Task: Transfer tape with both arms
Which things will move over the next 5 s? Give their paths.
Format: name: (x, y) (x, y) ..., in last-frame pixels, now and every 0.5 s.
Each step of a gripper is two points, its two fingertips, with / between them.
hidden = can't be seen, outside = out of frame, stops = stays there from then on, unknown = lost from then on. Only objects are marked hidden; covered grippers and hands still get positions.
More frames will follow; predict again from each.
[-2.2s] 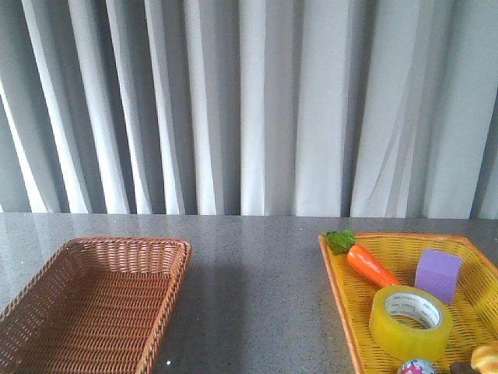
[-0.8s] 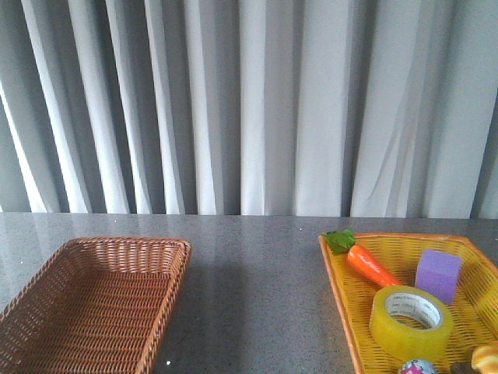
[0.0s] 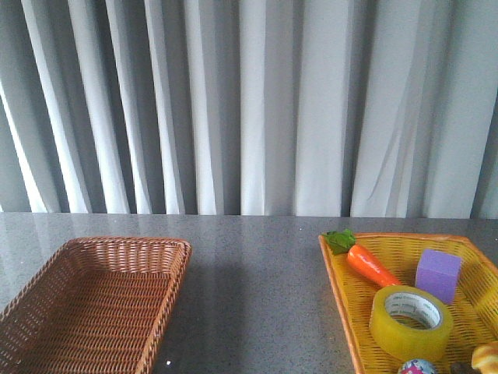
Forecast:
yellow tape roll: (411, 323) (411, 323) (411, 323) (411, 323) (411, 323) (411, 323) (413, 322) (387, 277) (316, 241) (261, 314) (257, 336)
robot's left gripper: outside outside outside/(3, 222) outside/(15, 253) outside/(14, 268) outside/(13, 269) outside/(13, 270) outside/(16, 270) outside/(15, 280) outside/(14, 287) outside/(14, 288)
robot's right gripper: outside outside (492, 261)/outside (478, 248)/outside (426, 308)/(466, 308) (423, 318)/(461, 320) (435, 320)/(450, 321) (443, 288)/(457, 288) (304, 217)/(316, 214) (281, 305)/(292, 301) (273, 328)/(291, 321)

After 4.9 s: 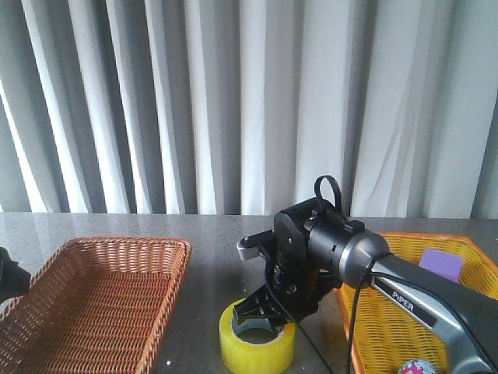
yellow tape roll: (257, 336) (257, 336) (257, 336) (257, 336) (257, 336) (257, 336) (257, 336) (257, 336) (255, 337) (205, 301) (140, 253)
robot's left gripper: outside/(14, 288) outside/(14, 290) outside/(16, 276) outside/(28, 259) (119, 162)/(158, 162) (209, 243)/(242, 257) (215, 305)/(249, 316) (219, 331)/(253, 339) (229, 333)/(242, 335) (242, 234)/(254, 236) (118, 152)/(132, 152)
robot's right gripper: (275, 327)/(289, 322) (272, 258)/(299, 251) (435, 113)/(470, 109) outside outside stops

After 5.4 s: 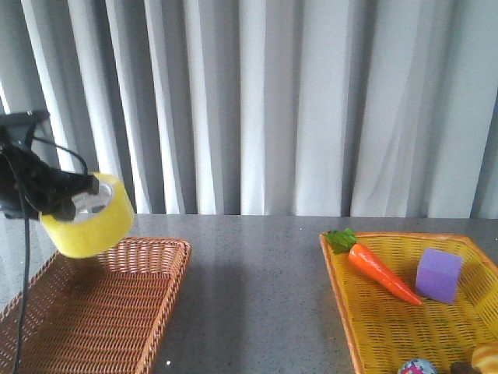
yellow tape roll: (87, 215) (84, 292) (88, 312) (92, 322) stops
robot's left gripper: (61, 216)/(75, 215) (53, 289)/(66, 290) (60, 316)/(73, 317) (68, 312)/(95, 311) (61, 241)/(94, 239) (2, 106)/(16, 105) outside outside outside outside outside

